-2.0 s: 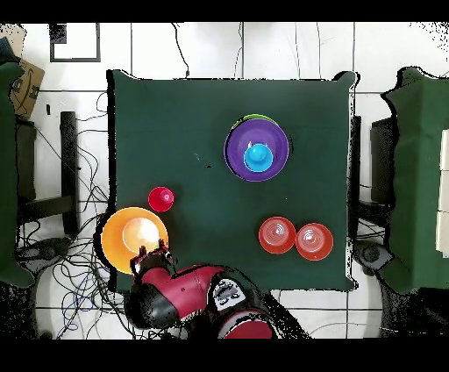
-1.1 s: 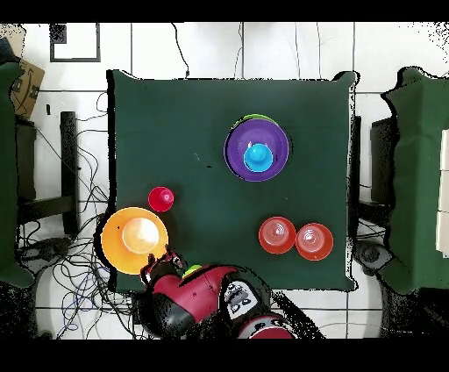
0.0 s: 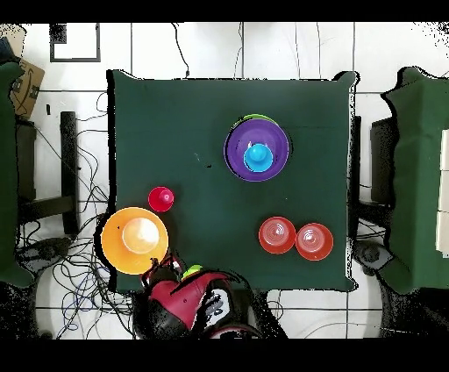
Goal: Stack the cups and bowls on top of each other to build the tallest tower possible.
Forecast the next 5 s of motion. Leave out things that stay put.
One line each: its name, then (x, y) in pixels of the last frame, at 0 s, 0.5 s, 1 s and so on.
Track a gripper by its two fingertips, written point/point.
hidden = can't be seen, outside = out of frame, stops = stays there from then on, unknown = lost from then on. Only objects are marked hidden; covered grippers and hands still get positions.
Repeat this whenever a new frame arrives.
large orange bowl: (135, 241) (135, 241) (135, 241) (135, 241) (135, 241) (138, 243) (145, 247) (144, 247) (142, 261) stops
gripper: (156, 259)/(168, 251) (161, 253)/(173, 246) (160, 246)/(172, 239) (158, 242)/(170, 236) (158, 246)/(170, 240) (163, 251)/(174, 245) (168, 253)/(179, 247) (167, 254)/(178, 248) (171, 251)/(174, 249) stops

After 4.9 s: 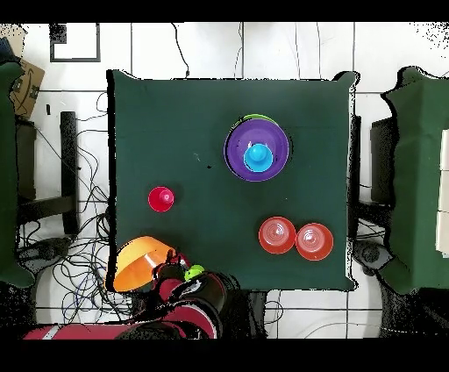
large orange bowl: (143, 263) (151, 244) (168, 239) (176, 238) (196, 238) (207, 237) (205, 245) (209, 250) (206, 256) (207, 248) (215, 238)
gripper: (172, 250)/(175, 249) (183, 246)/(184, 245) (188, 244)/(188, 244) (193, 242)/(193, 242) (214, 243)/(214, 243) (236, 242)/(236, 242) (238, 240)/(238, 240) (245, 245)/(245, 245) (243, 248)/(243, 248) (245, 237)/(245, 237) (254, 226)/(254, 226)

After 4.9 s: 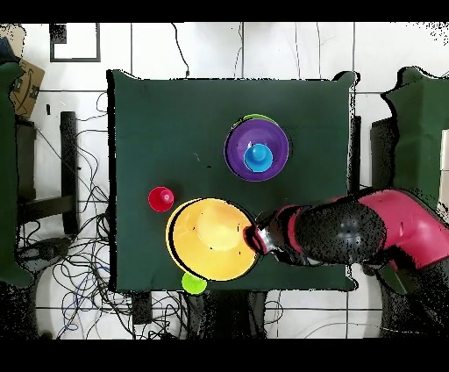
large orange bowl: (213, 239) (222, 233) (233, 227) (244, 222) (254, 218) (266, 207) (274, 199) (272, 192) (267, 188) (266, 184) (265, 181)
gripper: (253, 226)/(253, 226) (261, 218)/(261, 218) (271, 209)/(271, 209) (281, 198)/(281, 198) (291, 191)/(291, 191) (303, 179)/(303, 179) (309, 172)/(309, 172) (305, 164)/(305, 164) (300, 161)/(300, 161) (300, 156)/(300, 156) (299, 155)/(299, 155)

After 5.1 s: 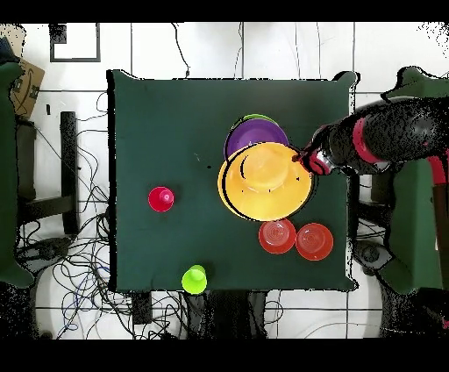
large orange bowl: (265, 181) (265, 183) (265, 181) (259, 177) (259, 174) (264, 171) (265, 166) stops
gripper: (299, 156)/(299, 156) (298, 157)/(298, 157) (298, 155)/(298, 155) (292, 149)/(292, 149) (291, 148)/(291, 148) (299, 144)/(299, 144) (300, 139)/(300, 139) stops

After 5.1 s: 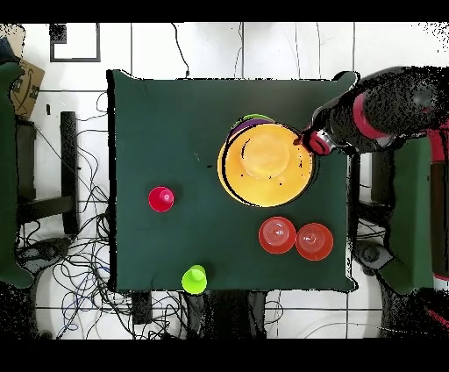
large orange bowl: (266, 165) (264, 165) (263, 164) (263, 164) (261, 164) (260, 164) (256, 165) (252, 161) (254, 155) (256, 152) (258, 153)
gripper: (301, 139)/(301, 139) (299, 139)/(299, 139) (298, 139)/(298, 139) (297, 138)/(297, 138) (296, 138)/(296, 138) (294, 138)/(294, 138) (289, 139)/(289, 139) (285, 136)/(285, 136) (287, 130)/(287, 130) (291, 126)/(291, 126) (293, 127)/(293, 127)

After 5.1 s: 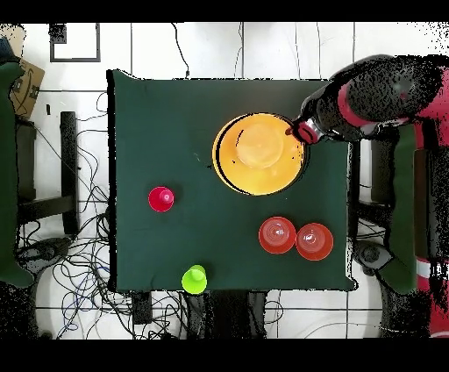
large orange bowl: (259, 154) (255, 167) (259, 172) (260, 169) (260, 168) (260, 168) (258, 169) (258, 170) (258, 170) (277, 180) (293, 175)
purple bowl: hidden (256, 150) (256, 150) (256, 150) (256, 150) (256, 150) (256, 151) (256, 153) (256, 153) (263, 160) (269, 160)
gripper: (292, 129)/(292, 129) (286, 142)/(286, 142) (289, 147)/(289, 147) (291, 144)/(291, 144) (291, 141)/(291, 141) (288, 140)/(288, 140) (286, 139)/(286, 139) (285, 140)/(285, 140) (285, 140)/(285, 140) (280, 146)/(290, 135) (280, 146)/(290, 135)

